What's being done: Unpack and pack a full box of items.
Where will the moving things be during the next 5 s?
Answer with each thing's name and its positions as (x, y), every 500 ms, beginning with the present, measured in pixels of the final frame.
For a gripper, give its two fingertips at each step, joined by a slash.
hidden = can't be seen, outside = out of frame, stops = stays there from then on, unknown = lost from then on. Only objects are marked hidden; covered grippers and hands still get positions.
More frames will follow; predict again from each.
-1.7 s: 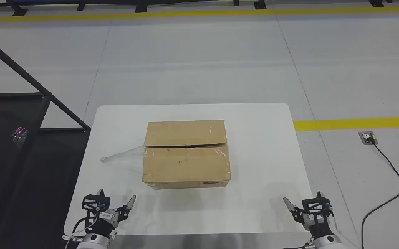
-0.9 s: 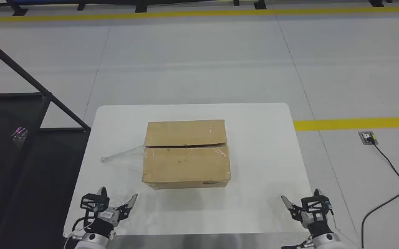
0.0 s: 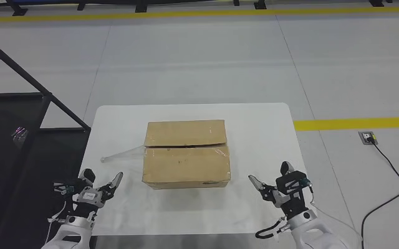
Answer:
robot's left gripper: (86, 171)/(123, 174) (96, 162)/(131, 164) (98, 160)/(131, 162) (100, 159)/(126, 158) (101, 160)/(128, 159) (102, 159)/(130, 157) (118, 167)/(143, 182) (126, 176)/(152, 197) (126, 176)/(152, 197) (127, 179)/(153, 199) (129, 180)/(155, 202)
robot's right gripper: (247, 179)/(284, 163) (227, 168)/(236, 150) (227, 159)/(234, 146) (229, 151)/(229, 146) (228, 146)/(228, 144) (234, 157)/(220, 152) (223, 200)/(217, 191) (232, 169)/(212, 167) (225, 168)/(209, 168) (206, 135)/(207, 153) (209, 101)/(213, 121)

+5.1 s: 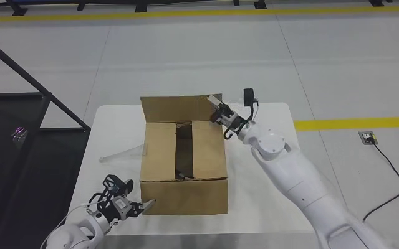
robot's left gripper: (130, 181)/(155, 202) (130, 182)/(156, 204) (131, 184)/(157, 207) (112, 177)/(138, 198) (101, 177)/(127, 194) (104, 177)/(129, 195) (110, 178)/(136, 199) (121, 172)/(153, 192) (117, 163)/(151, 174) (85, 168)/(120, 170) (87, 174)/(120, 174)
robot's right gripper: (209, 96)/(213, 115) (207, 85)/(214, 104) (206, 90)/(213, 109) (178, 109)/(187, 121) (169, 120)/(182, 130) (164, 133)/(181, 146) (160, 134)/(172, 147) (149, 135)/(157, 144) (139, 147)/(146, 148) (154, 139)/(160, 139) (157, 147)/(161, 139)

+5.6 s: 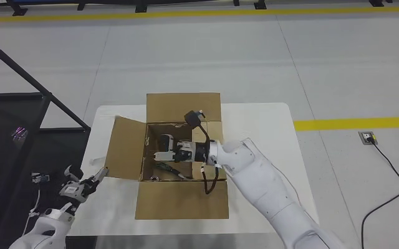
robot's left gripper: (74, 168)/(108, 169) (102, 168)/(133, 190) (147, 169)/(175, 194) (161, 167)/(184, 184) (181, 163)/(205, 165) (195, 163)/(209, 160) (201, 156)/(206, 160) (225, 152)/(240, 157) (237, 159)/(262, 164) (226, 148)/(249, 159) (179, 161)/(202, 173)
robot's right gripper: (156, 158)/(159, 141) (187, 171)/(186, 140) (210, 180)/(211, 146) (218, 181)/(216, 143) (259, 193)/(252, 153) (264, 191)/(255, 151) (257, 173)/(256, 150) (296, 191)/(287, 160) (304, 209)/(295, 169) (300, 202)/(290, 162) (285, 194)/(274, 152)

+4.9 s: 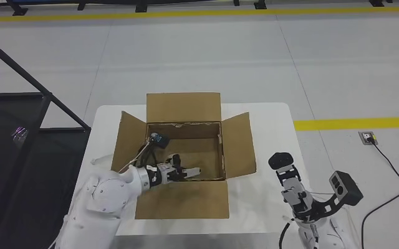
cardboard box: (184, 156) (187, 160) (189, 164) stops
green-handled ratchet wrench: (175, 172) hidden hidden (178, 178) stops
robot's left gripper: (178, 159)/(201, 171) (194, 171)/(216, 184) (201, 180)/(221, 196) (176, 167)/(196, 182) (90, 157)/(114, 163) (97, 168)/(122, 170) (116, 163)/(126, 163) (120, 169)/(120, 169) (112, 174)/(120, 174) (83, 173)/(98, 170) (85, 173)/(97, 170)
robot's right gripper: (288, 196)/(277, 153) (291, 198)/(279, 156) (288, 197)/(276, 155) (279, 196)/(268, 152) (256, 185)/(248, 144) (244, 181)/(241, 143) (213, 188)/(221, 146) (183, 180)/(204, 143) (172, 165)/(196, 134) (172, 166)/(196, 134) (167, 167)/(195, 136)

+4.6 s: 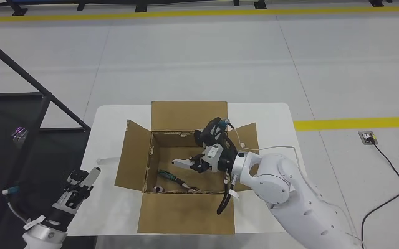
robot's left gripper: (83, 173)/(98, 170) (83, 172)/(92, 166) (76, 168)/(72, 155) (83, 168)/(81, 154) (95, 177)/(107, 164) (95, 177)/(107, 163) (91, 178)/(101, 163) (89, 179)/(99, 164) (87, 180)/(96, 166) (89, 180)/(100, 167) (97, 179)/(110, 168)
robot's right gripper: (172, 165)/(196, 134) (165, 164)/(194, 137) (162, 181)/(187, 152) (162, 184)/(187, 156) (166, 184)/(192, 160) (166, 191)/(190, 166) (172, 187)/(184, 174) (173, 188)/(184, 177) (179, 182)/(180, 181) (176, 176)/(177, 175) (174, 165)/(175, 165)

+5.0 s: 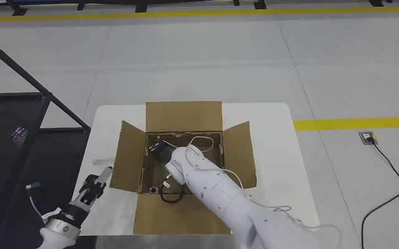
green-handled ratchet wrench: hidden hidden hidden hidden (276, 133) (281, 149) (276, 157) (275, 160) stops
robot's left gripper: (97, 179)/(110, 168) (97, 180)/(111, 170) (97, 181)/(111, 170) (95, 180)/(106, 168) (95, 180)/(106, 168) (95, 180)/(106, 168) (95, 180)/(106, 168) (95, 180)/(106, 168) (95, 180)/(106, 168) (95, 180)/(107, 168) (94, 182)/(100, 170)
robot's right gripper: (174, 165)/(175, 165) (172, 155)/(172, 154) (171, 154)/(171, 154) (181, 129)/(182, 129) (270, 136)/(270, 136) (279, 152)/(279, 152) (275, 159)/(275, 159) (272, 161)/(276, 162) (271, 156)/(284, 159) (269, 132)/(291, 136) (195, 142)/(229, 125)

